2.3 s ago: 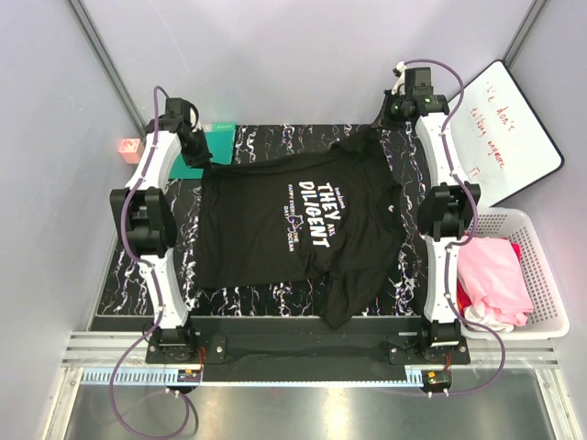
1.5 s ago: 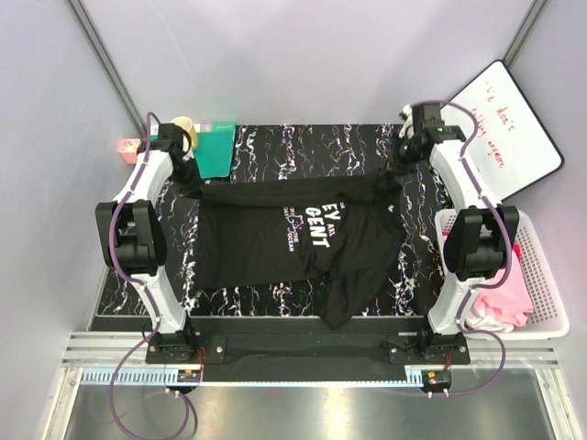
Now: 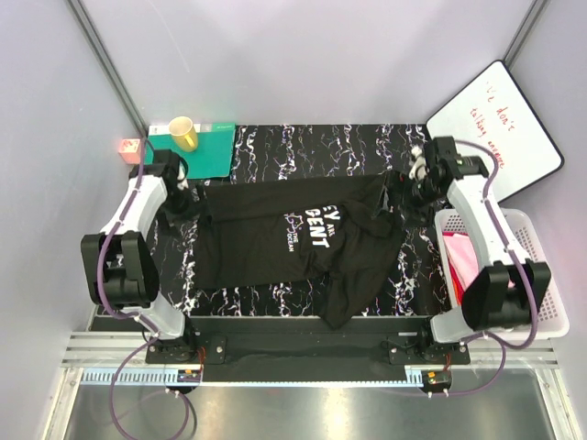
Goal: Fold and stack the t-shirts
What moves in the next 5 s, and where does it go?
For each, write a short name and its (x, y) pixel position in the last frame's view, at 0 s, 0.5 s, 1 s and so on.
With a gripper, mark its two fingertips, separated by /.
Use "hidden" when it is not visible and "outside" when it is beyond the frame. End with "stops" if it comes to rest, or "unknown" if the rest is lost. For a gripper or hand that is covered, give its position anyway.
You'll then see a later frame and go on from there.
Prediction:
robot's left gripper: (181, 240)/(211, 229) (191, 278)/(220, 266) (197, 293)/(220, 283) (209, 285)/(209, 285) (210, 259)/(210, 259) (211, 254)/(211, 254) (212, 252)/(212, 252) (210, 250)/(210, 250) (207, 240)/(207, 240) stops
robot's right gripper: (373, 219)/(401, 228) (366, 285)/(392, 303) (364, 299)/(390, 316) (347, 305)/(376, 317) (342, 293)/(370, 299) (341, 302)/(370, 305) (338, 322)/(355, 323) (338, 306)/(339, 306) (339, 290)/(351, 289) (329, 297)/(354, 293) (315, 318)/(335, 312)

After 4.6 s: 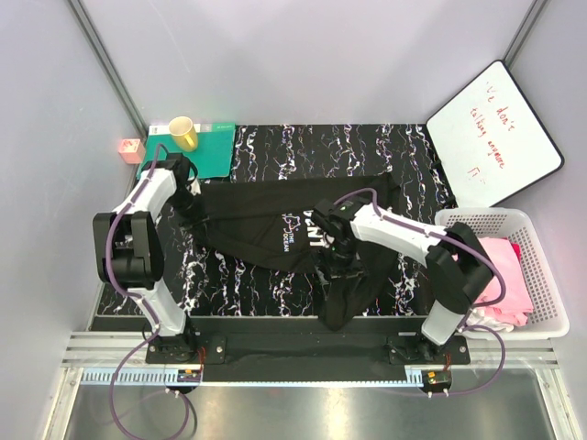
black t-shirt with white lettering: (310, 231) (310, 231) (310, 231) (310, 229) (309, 225) (305, 217) (302, 209) (301, 207) stops
robot's left gripper: (208, 242)/(208, 242) (209, 242)/(209, 242) (209, 241)/(209, 241) (209, 241)/(209, 241) (208, 242)/(208, 242) (205, 219)/(205, 219) (205, 208)/(214, 204) (195, 207)/(221, 196) (195, 221)/(222, 210) (194, 217)/(221, 208) (211, 211)/(211, 211)
robot's right gripper: (326, 300)/(350, 295) (316, 323)/(332, 317) (331, 329)/(342, 323) (349, 320)/(349, 320) (345, 289)/(345, 289) (367, 231)/(367, 231) (367, 182)/(367, 182) (355, 166)/(368, 160) (365, 180)/(393, 172) (372, 215)/(401, 216) (373, 223)/(374, 223)

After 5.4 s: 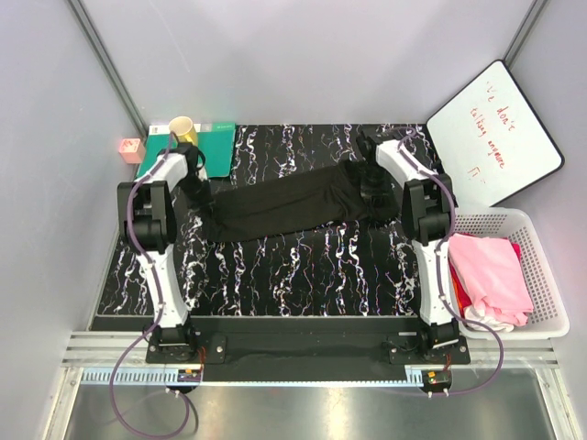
black t-shirt with white lettering: (302, 201) (303, 207) (309, 215) stops
robot's left gripper: (214, 224)/(214, 224) (264, 279)/(269, 278) (247, 232)/(277, 233) (242, 217)/(271, 219) (240, 213)/(269, 216) (237, 218)/(266, 221) (234, 232)/(263, 234) (231, 251)/(257, 254) (236, 262)/(256, 263) (250, 278)/(250, 278) (258, 289)/(258, 289)
robot's right gripper: (372, 209)/(372, 209) (352, 177)/(363, 176) (352, 170)/(381, 168) (364, 183)/(393, 187) (358, 179)/(384, 185) (358, 187)/(384, 193) (353, 167)/(378, 173) (344, 152)/(367, 159) (346, 149)/(369, 157) (337, 211)/(355, 228) (339, 203)/(360, 216)

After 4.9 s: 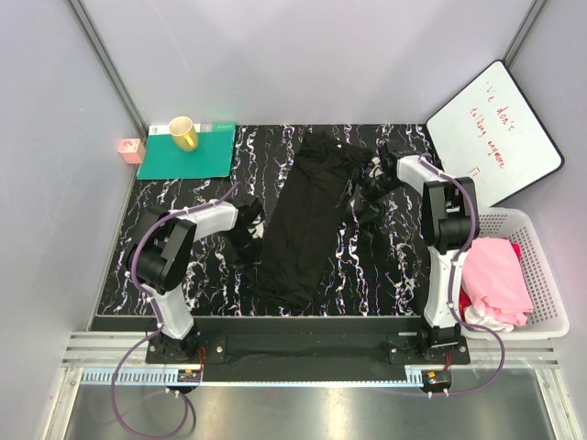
robot's left gripper: (257, 286)/(257, 286) (265, 295)/(265, 295) (267, 293)/(267, 293) (276, 287)/(276, 287) (288, 291)/(288, 291) (259, 295)/(283, 294) (246, 282)/(276, 278) (254, 302)/(278, 289) (259, 310)/(279, 296) (264, 307)/(270, 303) (266, 304)/(266, 304)
robot's right gripper: (338, 207)/(359, 221) (355, 167)/(374, 175) (376, 173)/(376, 173) (366, 164)/(366, 164) (341, 158)/(341, 158) (351, 161)/(356, 163) (347, 200)/(369, 211) (342, 272)/(356, 287) (322, 304)/(338, 320) (306, 299)/(316, 307) (319, 304)/(319, 304)

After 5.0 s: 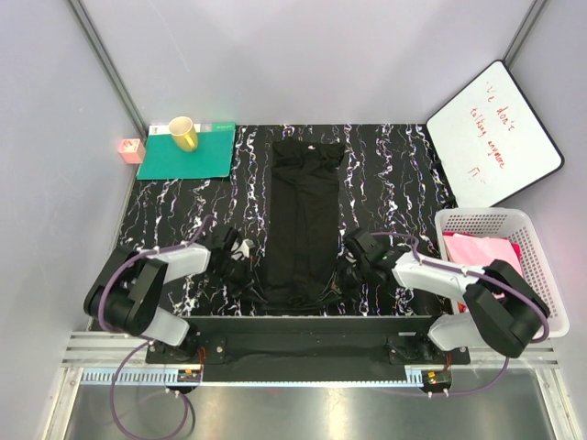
black t-shirt with white lettering: (304, 225) (305, 211) (305, 201) stops
robot's left gripper: (266, 304)/(266, 304) (271, 260)/(271, 260) (279, 236)/(279, 236) (286, 226)/(286, 226) (269, 218)/(294, 206) (255, 223)/(282, 216) (246, 230)/(273, 223) (231, 226)/(258, 217) (228, 227)/(254, 218) (227, 235)/(253, 226) (228, 235)/(254, 227)
robot's right gripper: (319, 304)/(319, 304) (314, 282)/(314, 282) (323, 225)/(323, 225) (325, 220)/(325, 220) (313, 180)/(340, 181) (315, 205)/(340, 205) (295, 232)/(317, 228) (307, 226)/(307, 226) (302, 213)/(302, 213) (315, 176)/(315, 176) (316, 211)/(316, 211)

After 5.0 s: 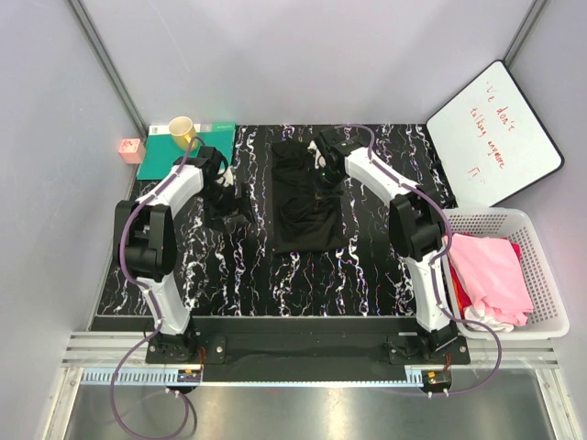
robot's left gripper: (228, 235)/(254, 226) (228, 238)/(254, 229) (228, 239)/(254, 231) (227, 242)/(253, 234) (227, 242)/(253, 234) (227, 246)/(253, 238) (229, 246)/(255, 238) (254, 233)/(275, 221) (272, 230)/(292, 218) (270, 235)/(290, 221) (283, 238)/(283, 238)
robot's right gripper: (316, 209)/(316, 209) (304, 209)/(304, 209) (304, 185)/(304, 185) (320, 202)/(320, 202) (307, 218)/(307, 218) (299, 198)/(299, 198) (324, 167)/(328, 166) (344, 192)/(367, 200) (330, 214)/(349, 226) (331, 229)/(349, 241) (334, 234)/(336, 235)

